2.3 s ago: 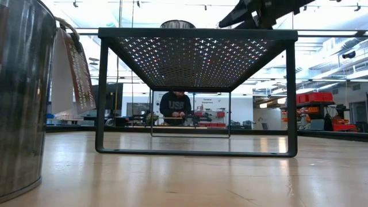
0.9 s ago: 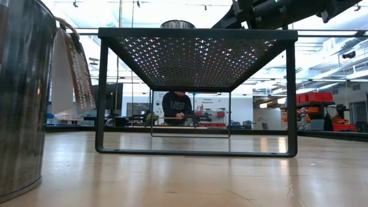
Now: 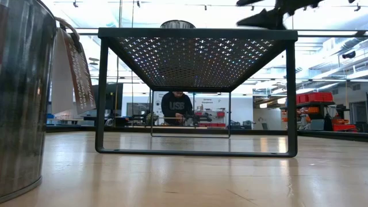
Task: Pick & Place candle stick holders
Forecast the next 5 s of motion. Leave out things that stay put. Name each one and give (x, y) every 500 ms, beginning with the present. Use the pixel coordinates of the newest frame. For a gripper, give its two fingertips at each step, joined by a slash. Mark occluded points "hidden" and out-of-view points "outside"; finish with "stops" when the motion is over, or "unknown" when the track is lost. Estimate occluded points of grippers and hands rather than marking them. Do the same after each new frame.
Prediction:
robot's right gripper: (235, 5)/(237, 22) outside/(351, 14) outside outside outside outside outside outside outside outside outside

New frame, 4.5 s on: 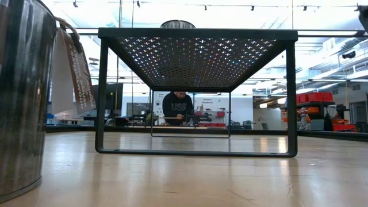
ribbed clear glass candlestick holder: hidden hidden hidden hidden hidden (330, 121) (329, 120) (327, 120) (328, 119) (310, 82) (303, 41)
robot's right gripper: outside outside outside outside (350, 94)/(366, 109) (318, 82)/(332, 96) (307, 85)/(321, 98) (320, 92)/(324, 97) (323, 92)/(323, 93) (312, 59)/(312, 59) (316, 30)/(316, 30)

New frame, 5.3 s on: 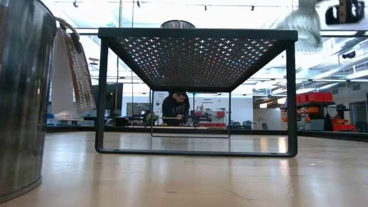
ribbed clear glass candlestick holder: (301, 20) (268, 2) (243, 3) (234, 15) (233, 21) (235, 20) (232, 21) (237, 20) (241, 18) stops
robot's right gripper: (311, 0)/(311, 0) outside outside outside (239, 2)/(239, 2) (240, 1)/(240, 3) (237, 2)/(238, 6) outside/(235, 4) outside/(231, 12) (226, 2)/(228, 10) (238, 1)/(239, 8)

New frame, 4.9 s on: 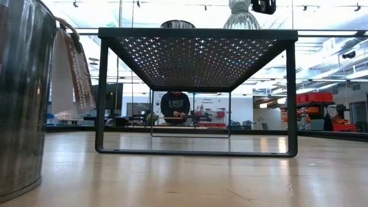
metal candle tin with paper tag: (17, 97) (17, 97) (17, 97) (17, 97) (17, 97) (17, 97) (7, 95) (5, 95) (4, 89) (2, 80) (4, 76)
robot's right gripper: (236, 0)/(238, 7) (239, 0)/(240, 7) (249, 3)/(249, 10) (254, 6)/(254, 12) stops

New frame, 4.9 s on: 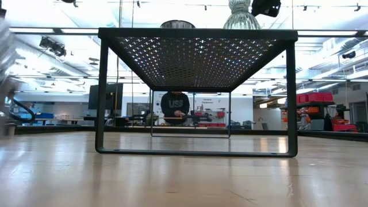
metal candle tin with paper tag: (1, 72) (15, 91) (27, 103) (30, 105) (30, 105) (21, 102) (25, 100) (33, 99) (53, 101) (58, 103) (52, 99)
robot's left gripper: outside outside outside outside (18, 49)/outside (55, 63)/outside outside outside (26, 168)/outside (41, 162)/outside (14, 168)/outside

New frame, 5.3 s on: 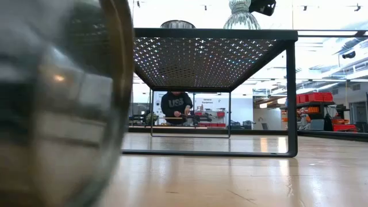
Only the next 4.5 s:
metal candle tin with paper tag: (43, 95) hidden (81, 5) (84, 4) (95, 3) (115, 2) (138, 1) (157, 2) (158, 4) (149, 6)
robot's left gripper: outside outside outside outside outside outside outside outside outside (115, 1)/outside

